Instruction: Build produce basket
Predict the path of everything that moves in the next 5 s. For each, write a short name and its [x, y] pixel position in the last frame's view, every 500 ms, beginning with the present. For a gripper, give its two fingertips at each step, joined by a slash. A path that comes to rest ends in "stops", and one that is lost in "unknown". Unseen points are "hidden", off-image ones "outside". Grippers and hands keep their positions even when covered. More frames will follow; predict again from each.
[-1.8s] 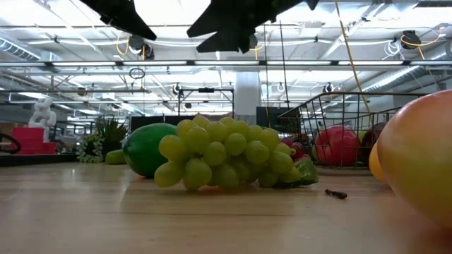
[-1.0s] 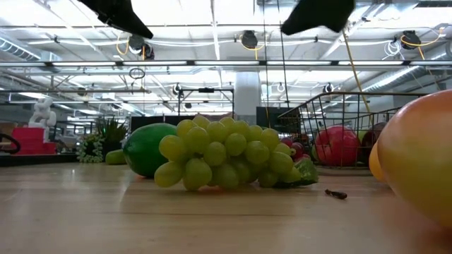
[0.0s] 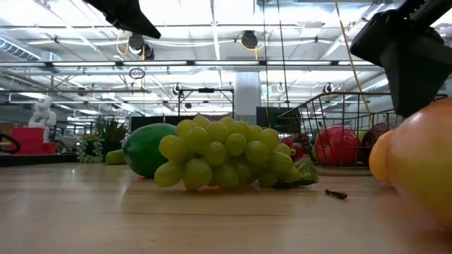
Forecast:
red-yellow mango: [451, 164] [442, 145] [433, 125] [381, 11] hidden [242, 1] hidden hidden hidden hidden hidden
robot's left gripper: [161, 37]/[161, 37] [165, 45]/[165, 45] [165, 45]/[166, 44] [166, 44]/[166, 44] [165, 41]/[166, 40] [165, 36]/[165, 36] [163, 39]/[163, 38] [161, 35]/[161, 34] stops
robot's right gripper: outside/[407, 104] outside/[431, 171] outside/[440, 169] outside/[320, 41] outside outside outside outside outside outside outside

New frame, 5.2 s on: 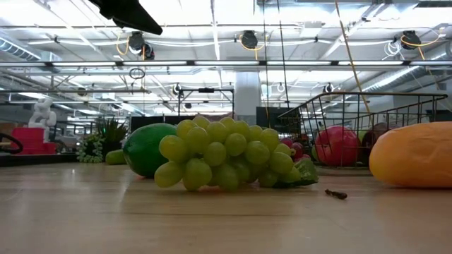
red-yellow mango: hidden hidden hidden hidden hidden [280, 1] [293, 35] [301, 75] [300, 104] [305, 126] [309, 135]
robot's left gripper: [163, 33]/[163, 32] [166, 28]/[166, 27] [171, 17]/[171, 17] [176, 7]/[176, 6] [176, 6]/[176, 6] [175, 9]/[175, 8] [169, 24]/[169, 23] stops
robot's right gripper: outside outside outside outside outside outside [279, 33]/[294, 44] [288, 78]/[305, 83] [289, 103]/[307, 108] [292, 107]/[316, 111] [280, 82]/[301, 96]

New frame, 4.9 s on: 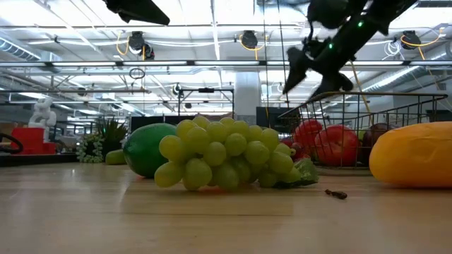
orange papaya: [429, 155] [429, 155] [429, 155] [429, 155] [429, 155] [429, 155] [429, 155] [427, 151] [411, 124] [369, 45] hidden
robot's left gripper: [170, 22]/[170, 22] [174, 15]/[174, 14] [172, 19]/[172, 18] [170, 19]/[170, 17] [191, 22]/[191, 20] [198, 5]/[198, 3] outside stops
robot's right gripper: [284, 93]/[307, 103] [279, 57]/[293, 78] [304, 12]/[297, 42] outside/[336, 7] outside/[383, 50] outside/[414, 120] outside/[409, 145] outside/[416, 149] [440, 111]/[401, 124] [387, 17]/[364, 53] outside

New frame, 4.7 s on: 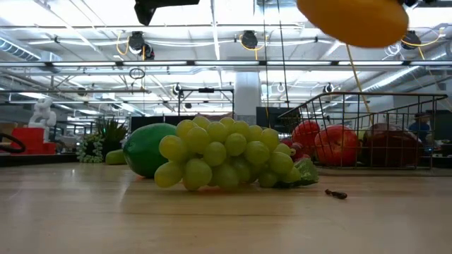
robot's right gripper: outside/[346, 29] outside outside outside outside outside outside outside outside outside outside

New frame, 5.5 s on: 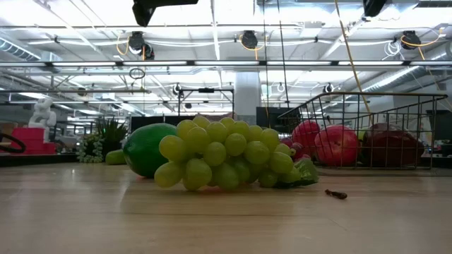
orange papaya: hidden hidden hidden [342, 0] [335, 24] [341, 57] [347, 91] [352, 118] stops
robot's left gripper: outside outside outside outside [202, 2]/outside outside outside outside [190, 20]/[191, 13] [161, 53]/[153, 41] [105, 85]/[90, 71]
robot's right gripper: outside outside outside outside [337, 15]/[337, 30] [347, 65]/[346, 68] [350, 84]/[343, 83] [331, 43]/[328, 58] outside/[303, 14] outside outside

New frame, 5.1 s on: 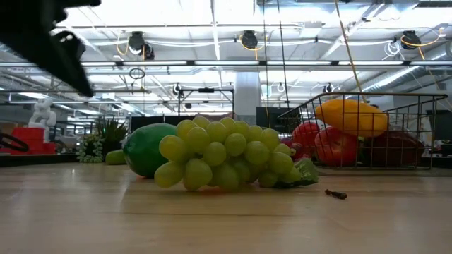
dark green vegetable: hidden hidden hidden hidden hidden [92, 38] [201, 0] hidden hidden hidden hidden
robot's left gripper: [95, 95]/[78, 84] outside outside outside outside [171, 24]/[144, 25] outside/[214, 16] outside outside outside outside
robot's right gripper: outside outside/[309, 4] outside/[308, 2] outside/[307, 3] outside/[304, 1] outside outside/[271, 2] outside/[278, 2] outside/[277, 1] outside/[278, 1] outside

